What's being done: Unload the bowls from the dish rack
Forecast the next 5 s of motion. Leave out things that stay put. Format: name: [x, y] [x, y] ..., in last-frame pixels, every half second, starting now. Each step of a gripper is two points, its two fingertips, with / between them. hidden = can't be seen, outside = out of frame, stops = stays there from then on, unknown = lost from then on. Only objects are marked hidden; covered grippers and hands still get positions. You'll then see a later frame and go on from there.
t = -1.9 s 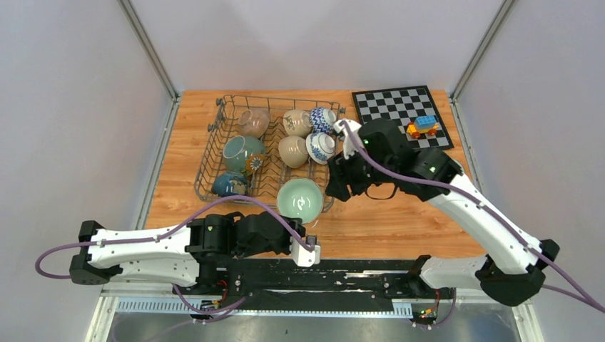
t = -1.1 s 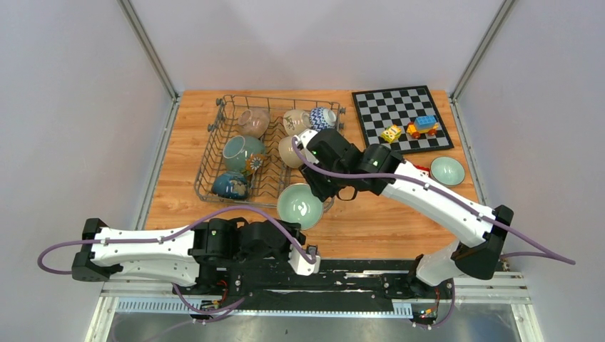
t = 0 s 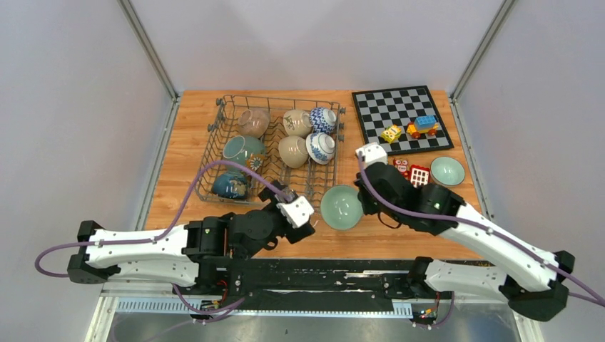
large pale green bowl: [341, 208] [343, 209] [340, 213] [361, 229] [358, 228] [350, 227] [354, 226] [355, 227] [344, 226] [332, 216] [332, 217]
robot's left gripper: [289, 186]/[310, 214] [318, 194]/[336, 199] [312, 198]/[327, 200] [306, 200]/[326, 204] [311, 206]/[333, 215] [312, 209]/[333, 219] [310, 210]/[332, 219] [307, 209]/[329, 218] [295, 195]/[316, 200] [311, 186]/[329, 197] [311, 206]/[319, 213]
robot's right gripper: [360, 195]/[360, 195] [365, 201]/[366, 201] [360, 195]/[360, 195] [363, 202]/[363, 202] [358, 213]/[370, 212] [342, 224]/[358, 218] [349, 230]/[358, 227] [346, 232]/[346, 232] [339, 236]/[339, 236] [329, 239]/[329, 238] [330, 238]/[330, 237]

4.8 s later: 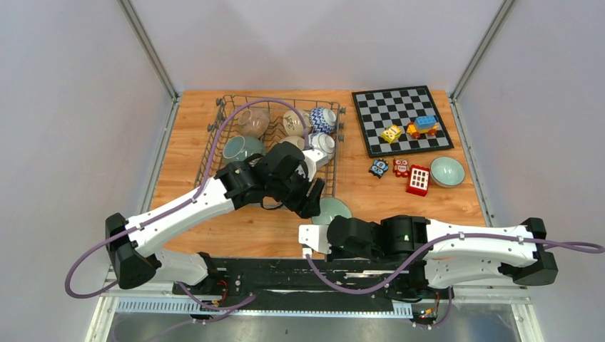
large pale green bowl: [332, 216] [333, 217] [334, 217] [329, 207] [330, 195] [332, 193] [366, 193] [408, 194] [432, 203] [441, 203] [444, 203]
robot's left gripper: [307, 203]/[320, 213] [315, 211]/[321, 217] [324, 207]/[324, 207] [320, 200]/[320, 201] [316, 187]/[316, 187] [317, 188]/[317, 188] [303, 184]/[324, 188] [276, 195]/[301, 201] [281, 197]/[305, 205] stops
robot's right gripper: [330, 238]/[330, 237] [331, 237]/[331, 236] [330, 241]/[330, 226] [324, 229]/[337, 204] [343, 191]/[362, 186] [347, 194]/[353, 193] [357, 192]/[357, 192] [430, 206]/[430, 206] [446, 220]/[447, 221] [452, 218]/[453, 219] [452, 214]/[456, 221]

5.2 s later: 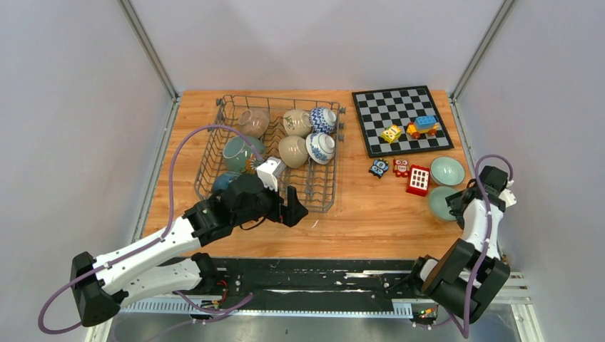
small pale green bowl: [447, 171] [447, 171] [447, 171] [447, 171] [447, 171] [447, 171] hidden [447, 199] stops
robot's left gripper: [285, 201]/[307, 210] [285, 203]/[308, 212] [282, 202]/[305, 212] [282, 203]/[305, 212] [282, 204]/[305, 213] [282, 205]/[305, 214] [281, 203]/[304, 211] [281, 206]/[304, 215] [279, 209]/[302, 218] [279, 212]/[302, 220] [279, 214]/[302, 222]
robot's right gripper: [452, 207]/[460, 222] [464, 153]/[479, 164] [432, 156]/[445, 157] [426, 164]/[434, 165] [430, 168]/[433, 168] [434, 169]/[434, 169] [450, 149]/[451, 149] [446, 185]/[447, 185] [435, 193]/[435, 193] stops

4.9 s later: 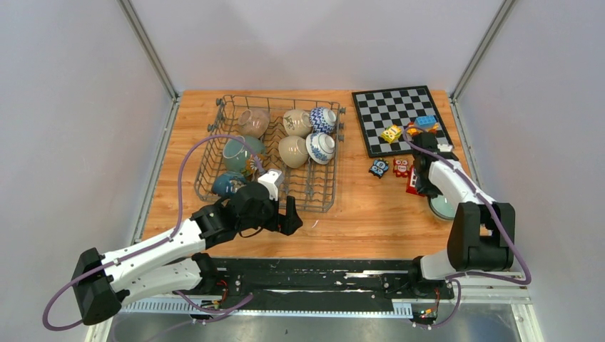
robot's right gripper: [432, 196]/[434, 197] [429, 195]/[441, 198] [429, 195]/[443, 198] [432, 195]/[435, 196] [432, 195]/[433, 195] [433, 197]/[433, 197] [429, 195]/[439, 198] [443, 180]/[452, 188] [442, 182]/[446, 187] [443, 183]/[445, 186] [436, 167]/[443, 174]

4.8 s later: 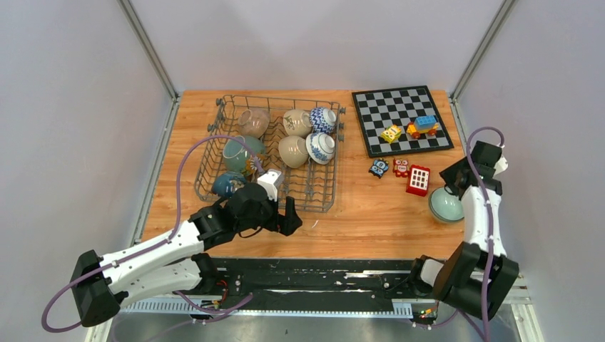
robot's left gripper: [279, 213]/[301, 221] [271, 205]/[295, 214] [244, 183]/[273, 185] [236, 163]/[260, 156] [217, 188]/[241, 175] [218, 200]/[233, 181] [218, 199]/[225, 182] [238, 172]/[253, 157] [269, 143]/[292, 141] [273, 151]/[293, 148] [277, 150]/[295, 144]
robot's right gripper: [442, 175]/[448, 183] [382, 163]/[394, 164] [337, 179]/[350, 176] [324, 188]/[335, 185] [301, 192]/[310, 188] [290, 184]/[298, 180] [292, 188]/[300, 183] [325, 167]/[336, 165] [317, 154]/[331, 153] [305, 145]/[315, 146] [302, 140]/[307, 141]

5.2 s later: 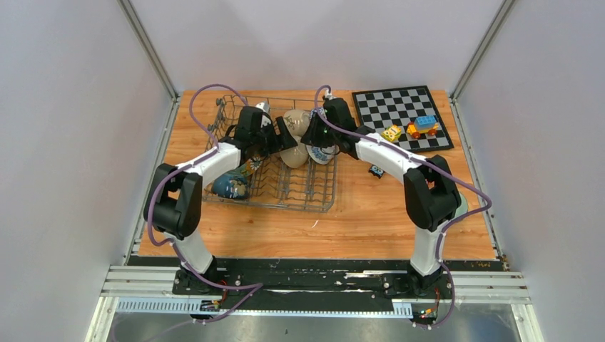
plain beige bowl: [293, 151] [294, 151] [295, 150] [296, 149] [295, 151] [295, 152] [295, 151] [293, 147] [290, 145] [291, 155] [298, 173]
robot's left gripper: [280, 149]/[297, 143] [284, 152]/[298, 146] [287, 149]/[297, 144] [290, 148]/[298, 144] [293, 148]/[299, 145] [296, 149]/[299, 147] [297, 148]/[299, 147] [298, 142]/[298, 142] [297, 137]/[297, 137] [309, 159]/[309, 159] [311, 223]/[311, 224]
robot's right gripper: [302, 140]/[306, 141] [303, 145]/[306, 146] [304, 146]/[306, 147] [305, 146]/[307, 147] [305, 146]/[307, 146] [305, 147]/[307, 148] [306, 147]/[308, 148] [301, 147]/[304, 148] [308, 138]/[319, 140] [341, 151]/[353, 150] [361, 180]/[372, 176]

